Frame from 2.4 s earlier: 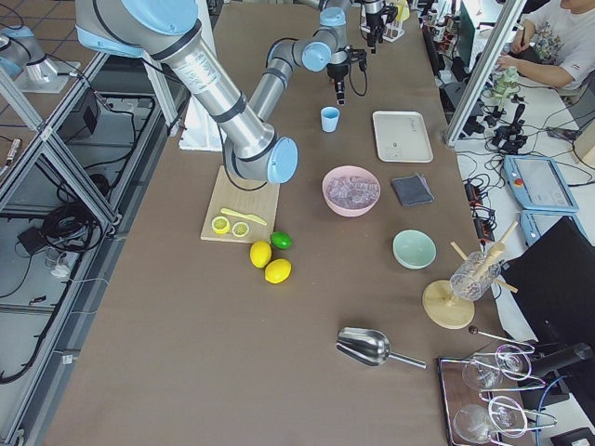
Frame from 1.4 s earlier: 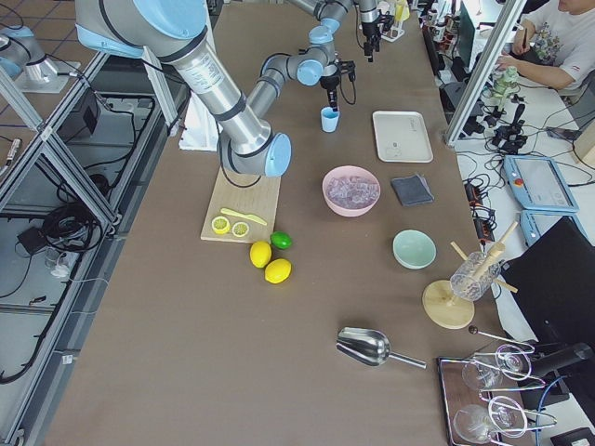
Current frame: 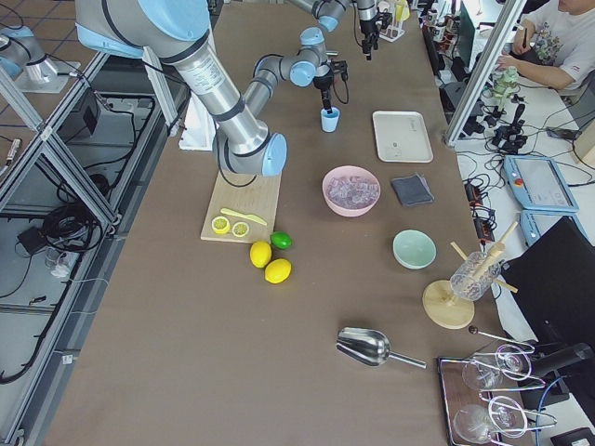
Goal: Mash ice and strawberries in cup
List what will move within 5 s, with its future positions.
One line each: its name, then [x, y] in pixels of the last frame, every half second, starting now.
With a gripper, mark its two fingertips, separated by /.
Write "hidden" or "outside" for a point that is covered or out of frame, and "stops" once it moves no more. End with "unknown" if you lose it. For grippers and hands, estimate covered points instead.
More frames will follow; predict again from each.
robot's left gripper: [374, 50]/[368, 59] [367, 52]/[362, 62] [351, 61]/[346, 70] [341, 66]/[336, 75] [333, 74]/[327, 83] [333, 75]/[327, 84] [334, 77]/[328, 85] [334, 78]/[329, 86] [335, 79]/[331, 85] stops
robot's right gripper: [329, 101]/[330, 112] [348, 98]/[350, 112] [380, 134]/[389, 151] [368, 177]/[381, 200] [358, 190]/[370, 215] stops

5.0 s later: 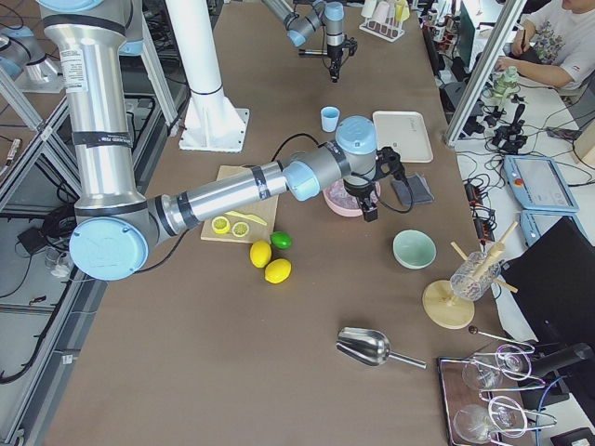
red strawberry: [335, 79] [336, 84] [337, 90] [338, 95] [336, 101] [335, 104] [334, 107] [334, 109] hidden hidden hidden
robot's left gripper: [336, 78]/[334, 82] [344, 79]/[343, 83] [346, 86]/[345, 89] [339, 95]/[338, 98] [337, 101]/[335, 104] [336, 106]/[334, 109] [335, 108]/[333, 111] [336, 105]/[333, 111] [350, 74]/[349, 80] [367, 40]/[367, 47] [364, 33]/[364, 41]
robot's right gripper: [354, 193]/[367, 217] [355, 192]/[368, 217] [355, 195]/[367, 220] [349, 204]/[362, 229] [335, 225]/[350, 251] [330, 235]/[346, 260] [330, 239]/[346, 265] [331, 239]/[347, 265] [332, 236]/[348, 262] [334, 231]/[349, 257] [336, 230]/[351, 257]

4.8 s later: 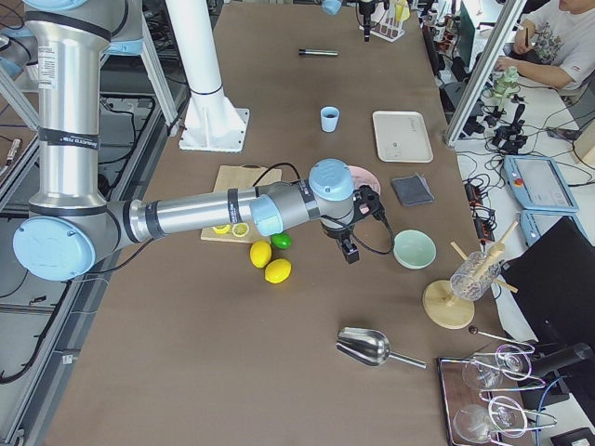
steel muddler with black tip: [318, 53] [318, 53] [318, 53] [318, 53] [318, 53] [318, 53] [318, 53] [321, 52] [328, 51] [335, 50] [355, 49]
robot's left gripper: [365, 34]/[365, 42] [364, 35]/[364, 43] [361, 40]/[360, 47] [349, 41]/[349, 48] [336, 48]/[336, 54] [330, 50]/[329, 56] [326, 50]/[326, 55] [325, 52]/[325, 57] [326, 53]/[326, 56] [339, 48]/[338, 51] [366, 41]/[366, 44]

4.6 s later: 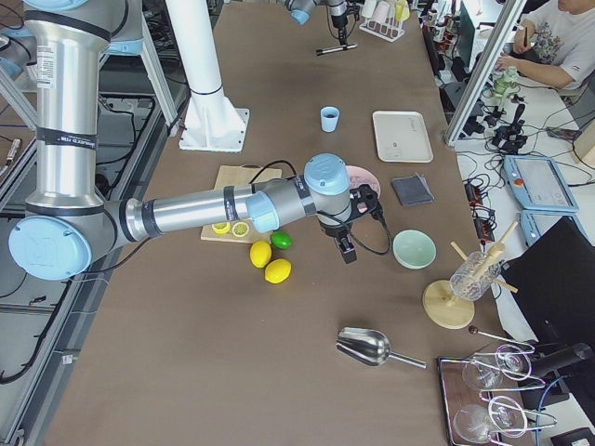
steel muddler with black tip: [337, 49] [361, 49] [371, 53] [372, 61] [358, 72] [342, 82] [341, 88] [340, 93] [340, 97] [343, 95] [344, 94]
robot's left gripper: [345, 46]/[344, 50] [372, 40]/[373, 42] [386, 43]/[387, 46] [387, 45]/[388, 47] [359, 67]/[359, 70] [348, 71]/[348, 74] [348, 76]/[348, 79] [348, 80]/[348, 83] [346, 84]/[346, 87] [353, 74]/[352, 77] [351, 82]/[351, 86]
robot's right gripper: [334, 231]/[347, 258] [331, 234]/[343, 261] [330, 236]/[342, 264] [330, 243]/[341, 272] [336, 259]/[346, 288] [333, 259]/[342, 289] [329, 258]/[337, 289] [328, 260]/[335, 291] stops

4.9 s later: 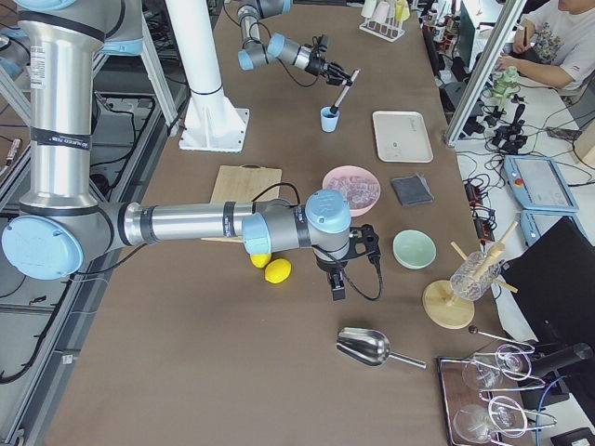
steel muddler with black tip: [345, 93] [342, 98] [358, 78] [376, 56] [364, 45] [343, 40] [345, 47] [347, 53] stops
robot's left gripper: [352, 80]/[351, 84] [349, 86]/[349, 90] [355, 78]/[355, 82] [383, 49]/[383, 52] [379, 35]/[379, 38] [349, 36]/[348, 39] [351, 48]/[350, 52] [355, 51]/[354, 54] [371, 30]/[370, 39] outside/[388, 3] outside

